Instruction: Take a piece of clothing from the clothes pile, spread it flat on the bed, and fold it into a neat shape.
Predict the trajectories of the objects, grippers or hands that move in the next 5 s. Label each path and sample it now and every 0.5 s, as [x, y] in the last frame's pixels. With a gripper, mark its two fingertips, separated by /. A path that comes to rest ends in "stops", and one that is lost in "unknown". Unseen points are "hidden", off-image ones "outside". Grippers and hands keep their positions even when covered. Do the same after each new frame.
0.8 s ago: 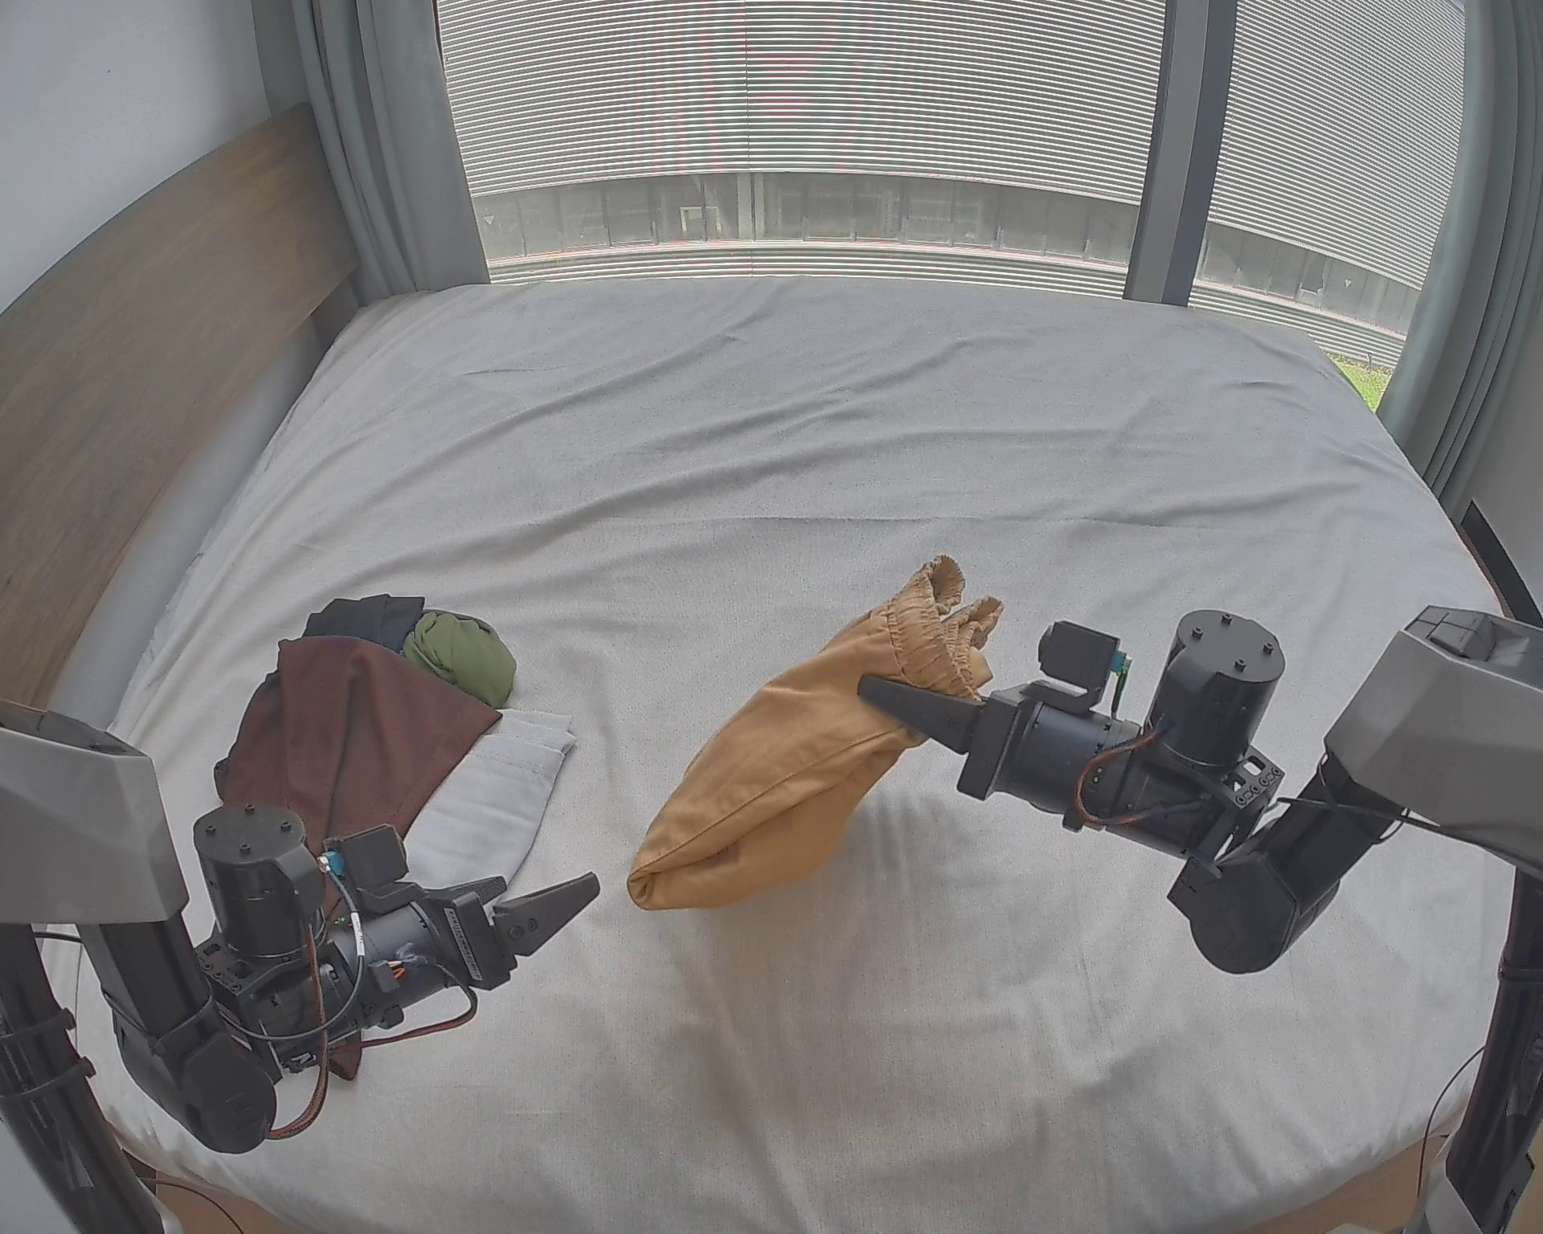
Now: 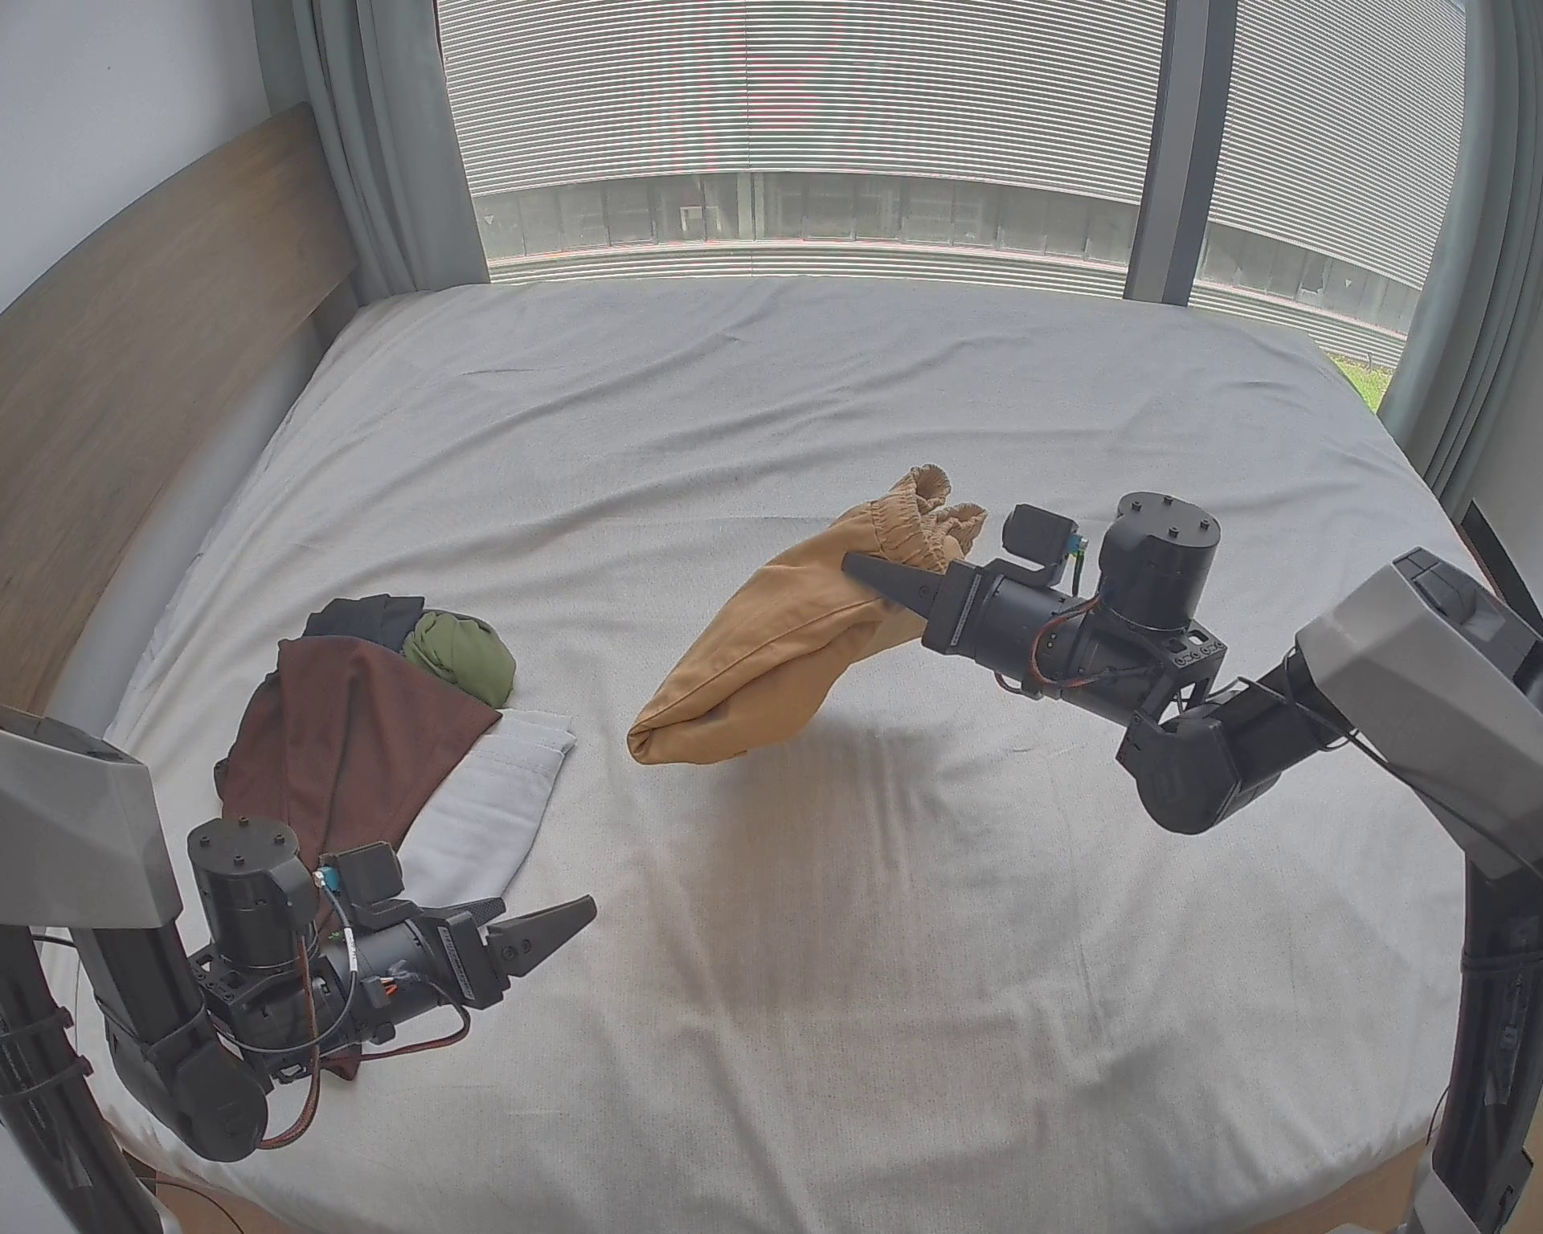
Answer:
tan trousers: [801, 627] [794, 586] [797, 589] [812, 659] [826, 728] [829, 745] stops
robot's left gripper: [502, 901]/[589, 905] [504, 902]/[591, 906] [506, 905]/[592, 910] [508, 909]/[594, 914] [511, 912]/[597, 917] [510, 910]/[595, 915] [507, 906]/[592, 910] [505, 904]/[591, 908] [499, 888]/[584, 894] [423, 805]/[502, 829] [264, 896]/[310, 969]
robot's right gripper: [850, 553]/[861, 555] [836, 537]/[846, 540] [835, 517]/[845, 521] [877, 709]/[887, 710] [902, 802]/[912, 802] [878, 854]/[940, 855] [835, 838]/[901, 829] [844, 733]/[902, 740] [877, 758]/[937, 767] [1030, 622]/[1087, 620] [1351, 693]/[1364, 649]

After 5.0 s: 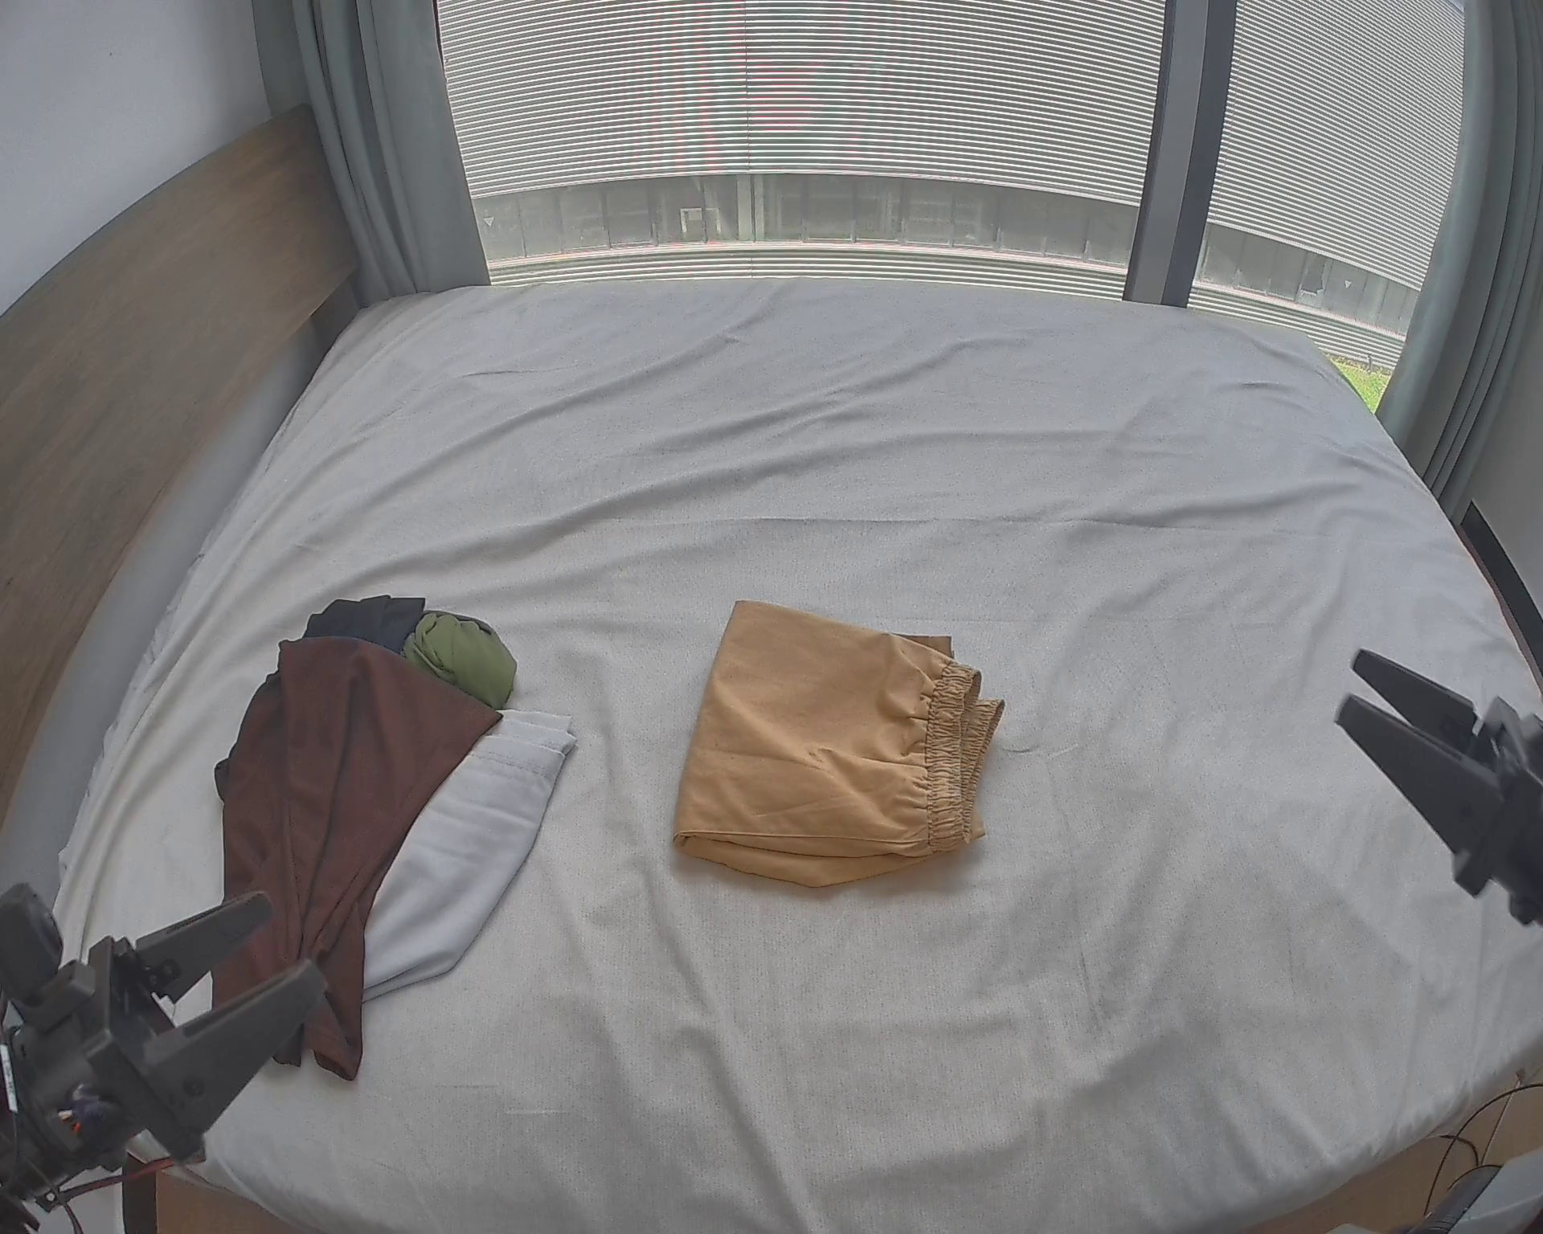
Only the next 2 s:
robot's left gripper: [264, 896]/[310, 969] [177, 1023]/[237, 1117] [93, 1025]/[201, 1106] [69, 1033]/[179, 1096] [68, 1032]/[177, 1095]
robot's right gripper: [1351, 693]/[1364, 649] [1485, 969]/[1507, 874] [1481, 997]/outside [1477, 1007]/outside [1470, 1014]/outside

